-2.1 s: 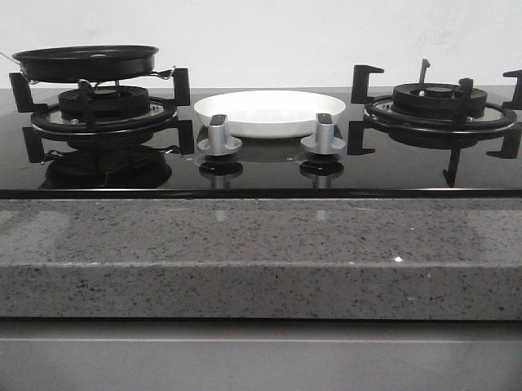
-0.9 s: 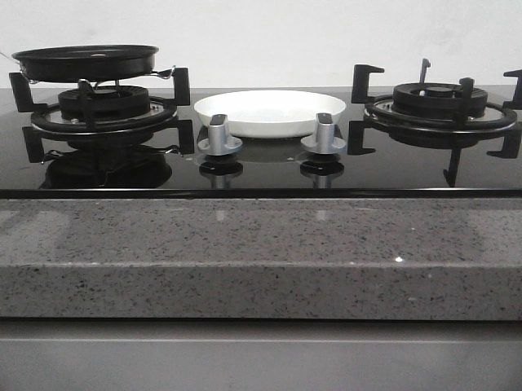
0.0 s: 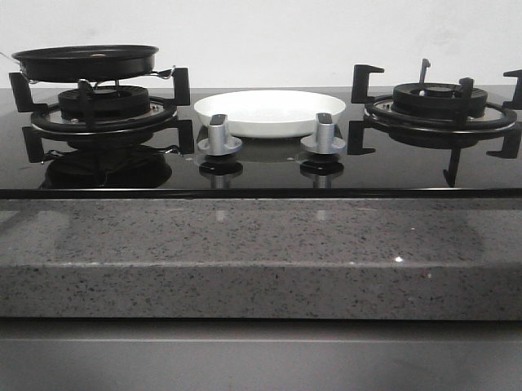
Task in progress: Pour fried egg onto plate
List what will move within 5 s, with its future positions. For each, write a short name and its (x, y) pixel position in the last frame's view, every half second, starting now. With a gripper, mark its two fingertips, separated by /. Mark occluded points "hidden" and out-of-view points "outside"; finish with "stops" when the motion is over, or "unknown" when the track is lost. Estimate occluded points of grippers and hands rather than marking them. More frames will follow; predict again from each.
white plate: (270, 113) (270, 113) (270, 113) (270, 113) (270, 113) (270, 113) (268, 105) (261, 83) (255, 61) (256, 64) (268, 111)
robot's right gripper: outside outside outside outside (365, 49)/(392, 56) (341, 89)/(365, 94) (337, 104)/(358, 109) (343, 106)/(345, 106) (345, 30)/(348, 31) (356, 38)/(358, 39) (367, 85)/(369, 86)

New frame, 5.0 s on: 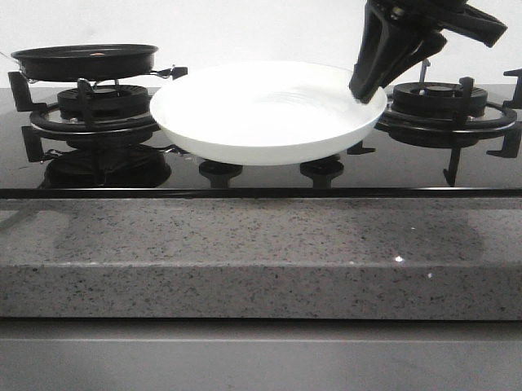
black frying pan: (85, 64) (85, 64) (85, 64) (85, 64) (85, 64) (85, 64) (85, 64) (86, 60) (94, 34) (120, 0) (198, 0)
fried egg: (96, 59) (96, 59) (96, 59) (96, 59) (96, 59) (96, 59) (96, 59) (97, 55) (103, 38) hidden (209, 1)

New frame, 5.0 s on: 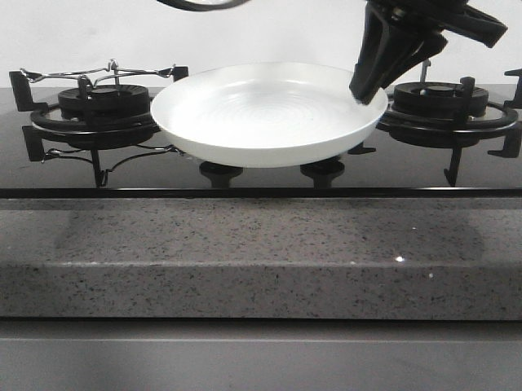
white plate: (268, 114) (268, 114) (270, 119) (271, 121) (271, 121) (271, 121) (271, 121) (271, 121) (271, 121) (270, 117) (261, 62)
black frying pan: (200, 0) (218, 3) (182, 7) (127, 18) (85, 34) (99, 60) stops
fried egg: (209, 1) (244, 45) (260, 101) (262, 114) (262, 114) (262, 114) (262, 114) (262, 114) (262, 114) (261, 111) (254, 56)
robot's right gripper: (367, 86)/(370, 87) (367, 86)/(370, 87) (369, 88)/(371, 89) (369, 88)/(371, 89) (369, 88)/(371, 89) (369, 88)/(371, 89) (369, 88)/(371, 89) (369, 88)/(371, 89) (369, 88)/(371, 89) (368, 87)/(371, 88) (349, 1)/(352, 2)

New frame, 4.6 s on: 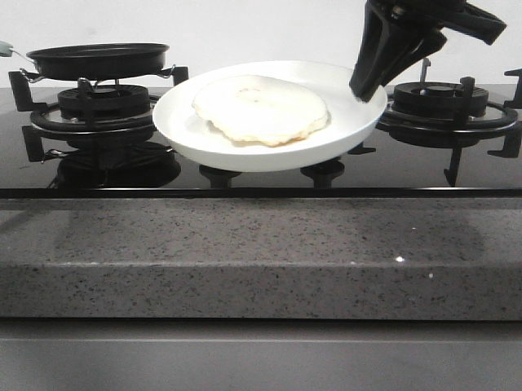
white plate: (269, 116) (259, 46) (261, 70) (267, 116) stops
fried egg: (261, 110) (251, 40) (254, 64) (259, 110) stops
robot's right gripper: (367, 85)/(370, 86) (347, 5)/(350, 6) (348, 91)/(355, 93) (347, 42)/(372, 51) outside outside outside outside stops

